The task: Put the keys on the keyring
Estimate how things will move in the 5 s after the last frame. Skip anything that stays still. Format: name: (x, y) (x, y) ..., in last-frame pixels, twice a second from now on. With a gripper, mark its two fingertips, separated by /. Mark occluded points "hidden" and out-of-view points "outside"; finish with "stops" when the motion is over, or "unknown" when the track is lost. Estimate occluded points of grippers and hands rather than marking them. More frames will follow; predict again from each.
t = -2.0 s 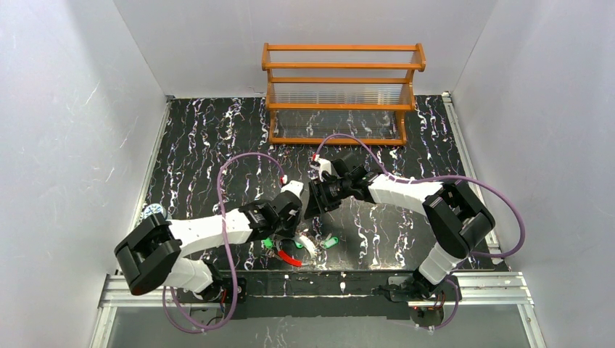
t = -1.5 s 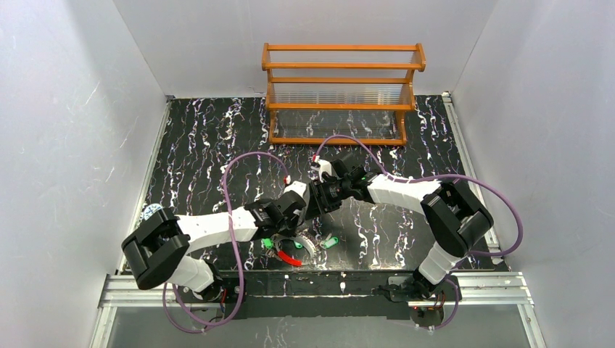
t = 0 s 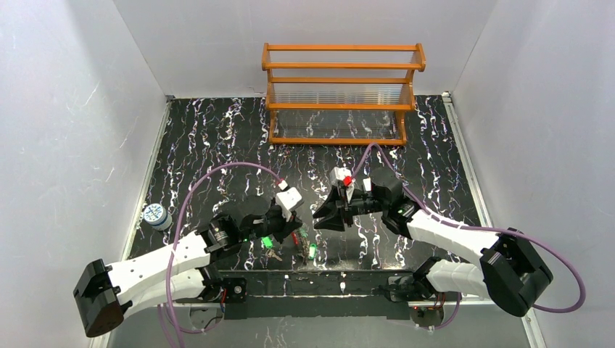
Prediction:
robot's left gripper: (303, 223)/(303, 223) (306, 228)/(306, 228) (308, 231)/(308, 231) (309, 233)/(309, 233) (308, 231)/(308, 231) (308, 232)/(308, 232) (309, 232)/(309, 232) (309, 231)/(309, 231) (299, 220)/(303, 228) (303, 233)/(304, 237) (306, 233)/(307, 235)
robot's right gripper: (314, 227)/(313, 216) (316, 236)/(315, 227) (308, 235)/(308, 226) (308, 234)/(307, 227) (310, 236)/(310, 230) (308, 239)/(308, 233) (306, 235)/(306, 230) (305, 233)/(305, 233) (308, 234)/(308, 234) stops

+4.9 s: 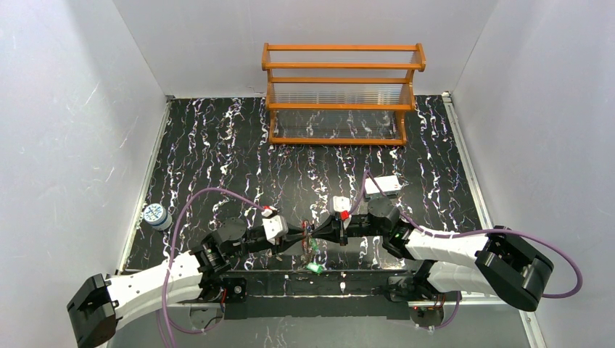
robot's right gripper: (310, 235)/(310, 235) (310, 236)/(310, 236) (310, 237)/(311, 231) (310, 229)/(310, 220) (311, 232)/(311, 227) (308, 229)/(308, 229) (311, 232)/(311, 232) (310, 232)/(310, 232) (310, 233)/(310, 233) (310, 233)/(310, 233) (313, 237)/(314, 223)

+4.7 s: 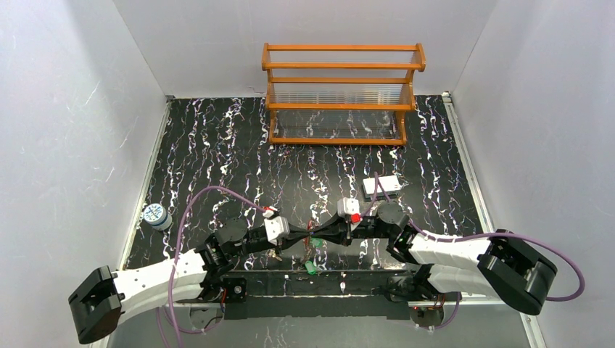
keyring with red grip and green tags: (309, 244) (308, 245) (307, 245) (306, 245) (306, 245) (306, 245) (305, 245) (302, 243) (304, 244) (302, 241) (300, 230)
robot's right gripper: (311, 235)/(311, 233) (315, 236)/(316, 215) (310, 234)/(310, 226) (308, 238)/(308, 232) (307, 233)/(307, 233) (307, 234)/(307, 234) (307, 235)/(307, 235) (307, 235)/(307, 235) (306, 234)/(306, 234) (306, 234)/(306, 234) (307, 238)/(307, 223)

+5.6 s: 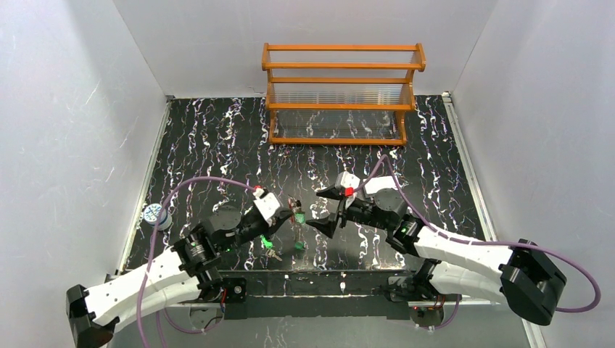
keyring with red grip and green tags: (297, 217) (277, 212) (256, 212) (243, 211) (242, 211) (243, 211) (253, 214) (272, 220) (279, 235) (279, 237) (279, 241)
key with green tag: (271, 248) (271, 248) (271, 248) (271, 248) (271, 248) (271, 248) hidden (316, 224) stops
robot's left gripper: (293, 211)/(293, 211) (253, 200)/(253, 200) (239, 203)/(239, 203) (240, 203)/(240, 203) (239, 204)/(239, 204) (240, 205)/(240, 205) (246, 206)/(246, 206) (269, 209)/(269, 209) (278, 215)/(278, 215) (278, 219)/(278, 219) (280, 224)/(280, 224)
robot's right gripper: (306, 221)/(316, 194) (291, 212)/(303, 197) (273, 217)/(279, 210) (267, 244)/(276, 234) (261, 250)/(272, 238) (269, 248)/(274, 242) (289, 242)/(294, 237) (315, 223)/(325, 217) (315, 221)/(323, 217) (315, 226)/(324, 223) (312, 222)/(318, 220)

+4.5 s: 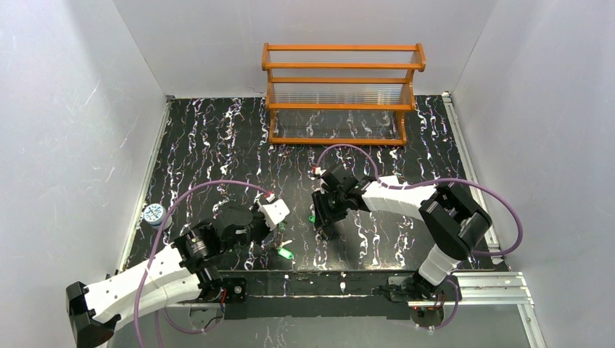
keyring with red grip and green tags: (279, 237) (279, 241) (279, 241) (276, 239) (273, 236) (274, 238) (275, 238) (277, 239) (281, 240) (286, 243) (288, 246)
robot's left gripper: (278, 219)/(278, 219) (280, 224)/(280, 224) (280, 224)/(280, 224) (273, 217)/(273, 217) (273, 217)/(273, 217) (274, 218)/(274, 218) (274, 218)/(274, 218) (276, 220)/(276, 220) (283, 222)/(283, 222) (294, 224)/(294, 224) (300, 225)/(300, 225)
robot's right gripper: (315, 226)/(324, 224) (312, 222)/(318, 220) (314, 222)/(318, 220) (315, 223)/(324, 218) (317, 215)/(324, 211) (319, 222)/(327, 217) (325, 219)/(326, 218) (320, 214)/(320, 214) (309, 215)/(309, 215) (313, 227)/(313, 227) (310, 236)/(310, 236)

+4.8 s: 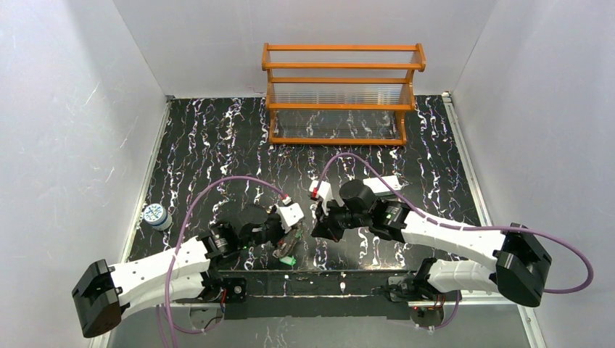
keyring with red grip and green tags: (288, 245) (289, 246) (289, 247) (289, 247) (289, 247) (290, 247) (295, 245) (300, 242) stops
robot's right gripper: (312, 234)/(312, 234) (307, 234)/(307, 234) (304, 229)/(304, 229) (306, 229)/(306, 229) (307, 228)/(307, 228) (306, 229)/(308, 227) (307, 224)/(310, 217) (308, 239)/(308, 228) (306, 237)/(306, 226) (305, 235)/(305, 229) (305, 234)/(305, 233)

